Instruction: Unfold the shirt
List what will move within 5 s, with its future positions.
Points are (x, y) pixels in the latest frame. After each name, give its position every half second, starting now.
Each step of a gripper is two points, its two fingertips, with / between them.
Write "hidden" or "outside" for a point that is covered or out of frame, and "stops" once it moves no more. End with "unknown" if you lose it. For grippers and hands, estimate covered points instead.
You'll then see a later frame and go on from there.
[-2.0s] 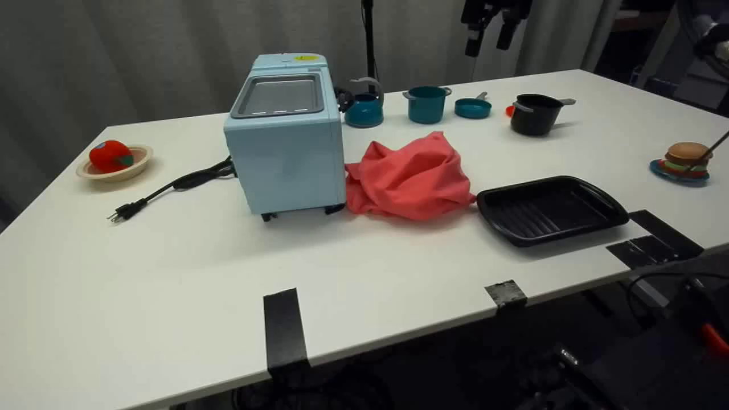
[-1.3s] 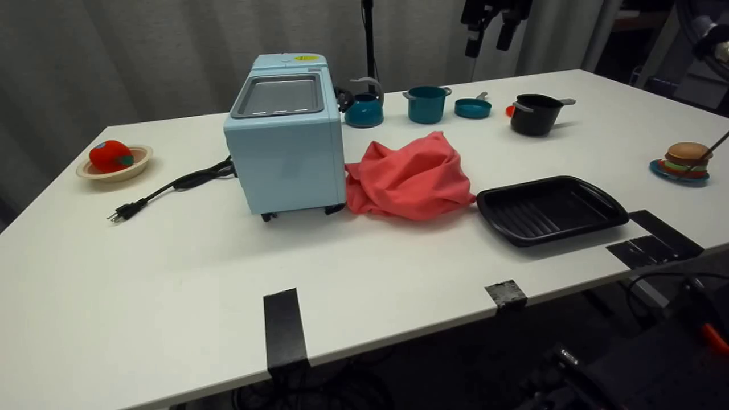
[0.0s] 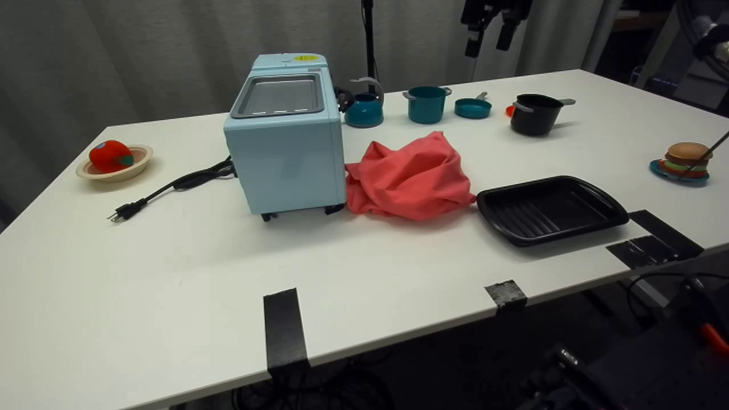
red shirt: (409, 179) (409, 179) (409, 179) (409, 179) (409, 179) (409, 179) (409, 179) (409, 179) (410, 178) (416, 172) (422, 166)
gripper: (502, 49)/(474, 56) (502, 49)/(474, 56) (502, 49)/(474, 56) (502, 49)/(474, 56) (502, 49)/(474, 56) (489, 64)/(461, 72) (435, 121)/(410, 131) (416, 146)/(393, 154) (428, 155)/(411, 161) (431, 156)/(427, 157) (437, 121)/(436, 121)

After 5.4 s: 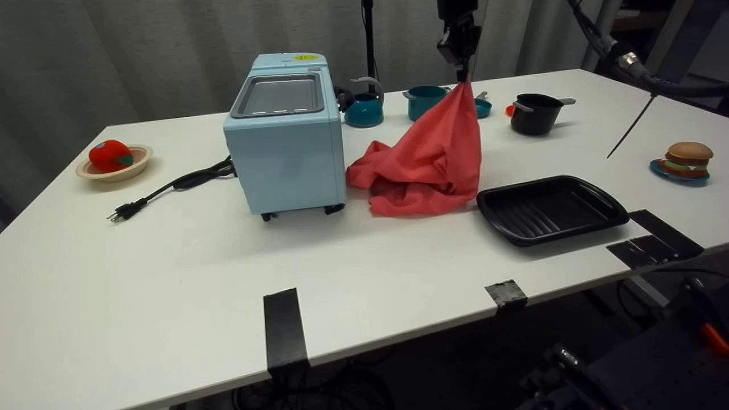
red shirt: (427, 162) (454, 148) (469, 148) (469, 148) (469, 148) (469, 148) (469, 149) (469, 146) (468, 138) (468, 128) (467, 138)
gripper: (465, 79)/(465, 80) (515, 46)/(514, 46) (551, 37)/(537, 48) (494, 51)/(467, 71) (454, 102)/(431, 118) (455, 131)/(436, 148) (450, 146)/(442, 155) (445, 123)/(445, 123) (463, 70)/(462, 70) (490, 44)/(487, 49) (491, 36)/(475, 57)

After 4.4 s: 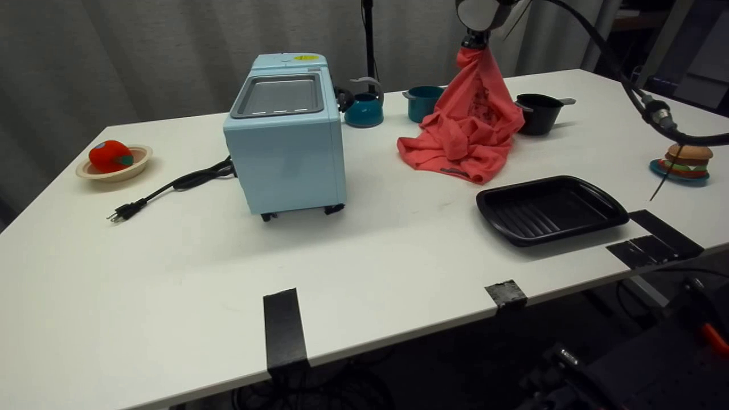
red shirt: (468, 125) (467, 137) (467, 138) (467, 138) (467, 138) (467, 139) (475, 136) (485, 133) (481, 139) stops
gripper: (484, 47)/(483, 48) (495, 36)/(482, 54) (464, 64)/(442, 87) (475, 113)/(452, 128) (473, 134)/(462, 139) (465, 127)/(464, 127) (477, 108)/(476, 108) (532, 77)/(525, 82) (546, 76)/(523, 90) (509, 102)/(485, 118) (490, 130)/(475, 140)

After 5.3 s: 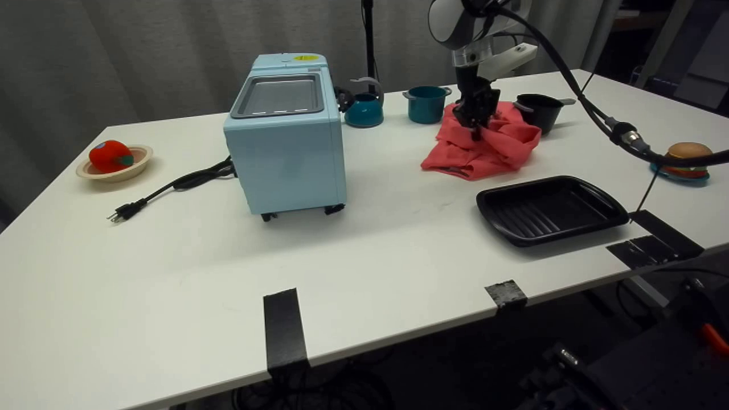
red shirt: (481, 140) (479, 139) (468, 134) (460, 137) stops
gripper: (485, 135)/(477, 140) (456, 118)/(454, 118) (422, 86)/(421, 86) (414, 83)/(398, 83) (440, 88)/(409, 91) (477, 108)/(445, 117) (496, 120)/(467, 131) (492, 136)/(477, 142) (470, 132)/(469, 132) (422, 109)/(421, 109) (452, 82)/(451, 82)

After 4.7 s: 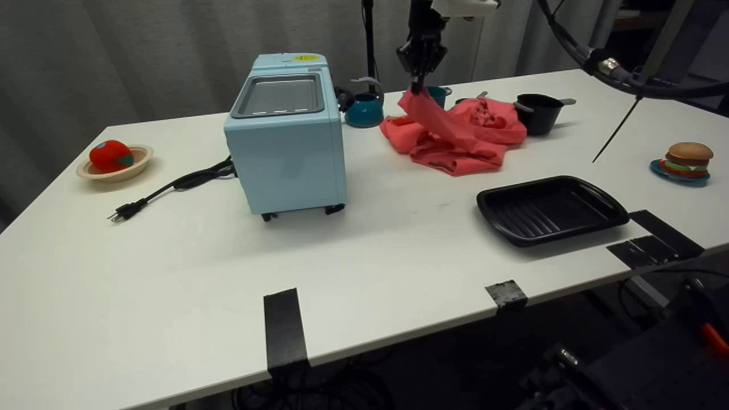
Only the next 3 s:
red shirt: (454, 133) (463, 133) (476, 137) (478, 146) stops
gripper: (418, 93)/(417, 93) (504, 82)/(504, 82) (592, 116)/(590, 117) (625, 113)/(602, 120) (592, 61)/(556, 76) (580, 4)/(544, 26) outside

